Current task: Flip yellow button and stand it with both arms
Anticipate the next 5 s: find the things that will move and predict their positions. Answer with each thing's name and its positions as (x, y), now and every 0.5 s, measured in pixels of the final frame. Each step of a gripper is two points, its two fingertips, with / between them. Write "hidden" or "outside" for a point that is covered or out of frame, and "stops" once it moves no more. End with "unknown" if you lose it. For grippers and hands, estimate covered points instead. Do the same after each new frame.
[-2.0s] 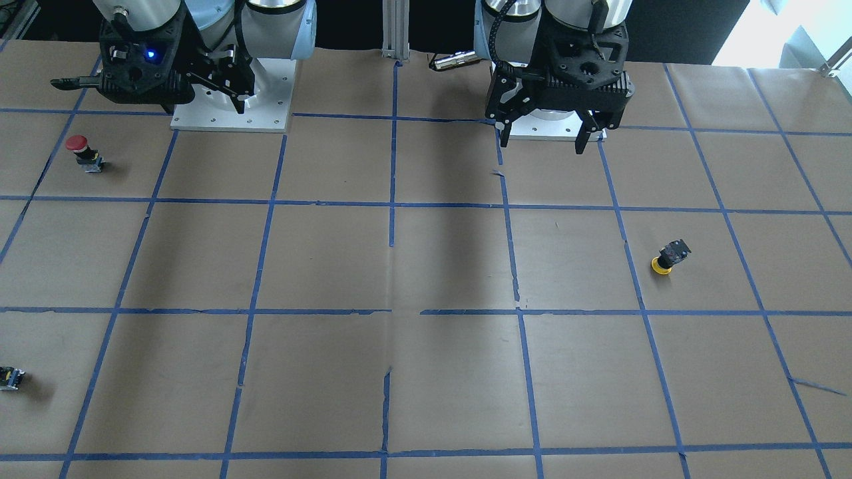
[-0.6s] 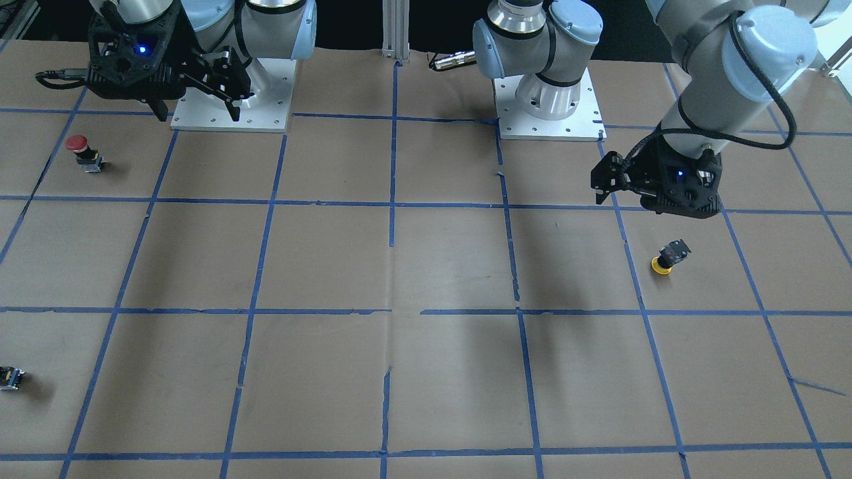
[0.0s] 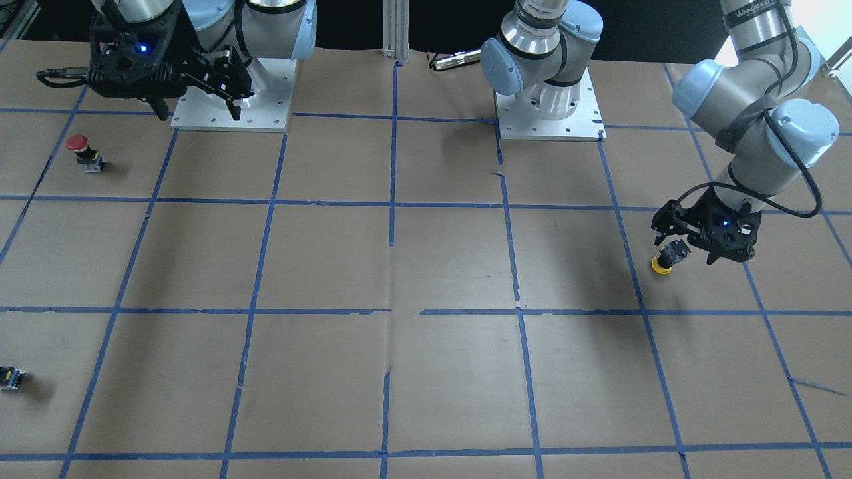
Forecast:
yellow push button: (670, 257) (670, 257) (670, 256) (668, 255) (658, 253) (606, 245) (547, 235) (478, 223) (406, 183) (355, 149) (346, 143)
robot's left gripper: (704, 258)/(656, 242) (704, 264)/(660, 248) (682, 262)/(670, 257) (681, 261)/(669, 257) (673, 260)/(662, 256) (631, 254)/(622, 248) (551, 245)/(546, 237) (455, 227)/(453, 217) (397, 191)/(398, 177) (373, 167)/(375, 152) (363, 161)/(366, 146)
robot's right gripper: (234, 116)/(168, 116) (234, 117)/(168, 117) (234, 116)/(168, 117) (236, 117)/(170, 117) (250, 118)/(189, 113) (305, 122)/(265, 107) (329, 129)/(299, 108) (347, 130)/(321, 107) (347, 144)/(324, 119) (321, 156)/(305, 129) (323, 158)/(309, 130)

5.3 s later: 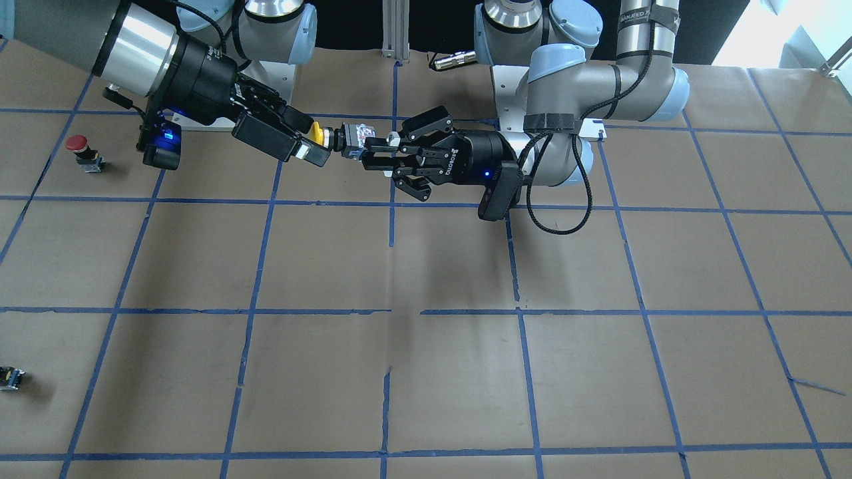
yellow push button: (341, 138) (341, 138) (341, 138) (341, 138) (316, 145) (290, 151) (257, 156) (184, 152) (108, 152) (27, 178) (16, 211)
robot's left gripper: (362, 160)/(365, 145) (362, 160)/(365, 145) (362, 159)/(365, 144) (362, 159)/(365, 144) (364, 172)/(371, 131) (366, 171)/(370, 114) (390, 177)/(373, 125) (459, 188)/(416, 153) (581, 161)/(519, 146) (622, 147)/(556, 151) (595, 146)/(531, 153)
robot's right gripper: (324, 156)/(311, 126) (326, 150)/(312, 117) (328, 147)/(316, 118) (330, 141)/(324, 126) (329, 141)/(323, 126) (306, 143)/(299, 129) (248, 155)/(235, 145) (180, 143)/(156, 140) (71, 147)/(45, 148) (26, 181)/outside (13, 205)/outside

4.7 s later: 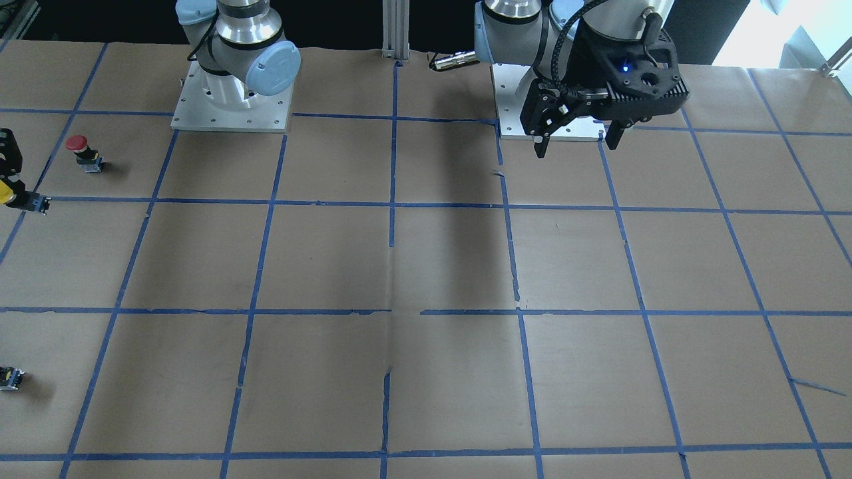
yellow push button: (21, 198) (11, 223) (16, 236) (32, 241) (45, 244) (52, 245) stops
robot's right gripper: (21, 192)/outside (6, 215)/outside (16, 230)/outside (40, 234)/(16, 240) (50, 237)/(25, 242) (58, 237)/(33, 242) (58, 236)/(32, 241) (59, 221)/(1, 230) (64, 203)/(5, 207) (93, 181)/(32, 183) (163, 148)/(98, 151)

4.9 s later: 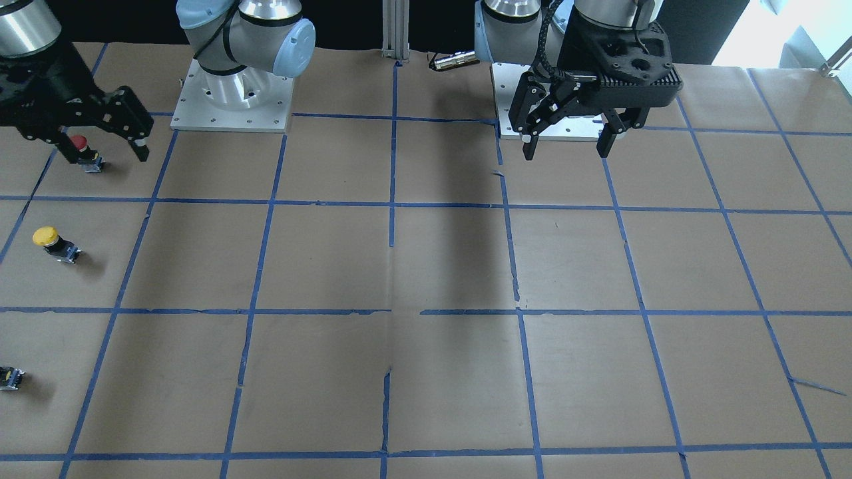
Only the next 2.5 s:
robot's right gripper: (143, 158)/(79, 159) (218, 130)/(152, 133) (240, 124)/(177, 125) (227, 121)/(163, 119) (230, 120)/(166, 119) (235, 120)/(172, 120)

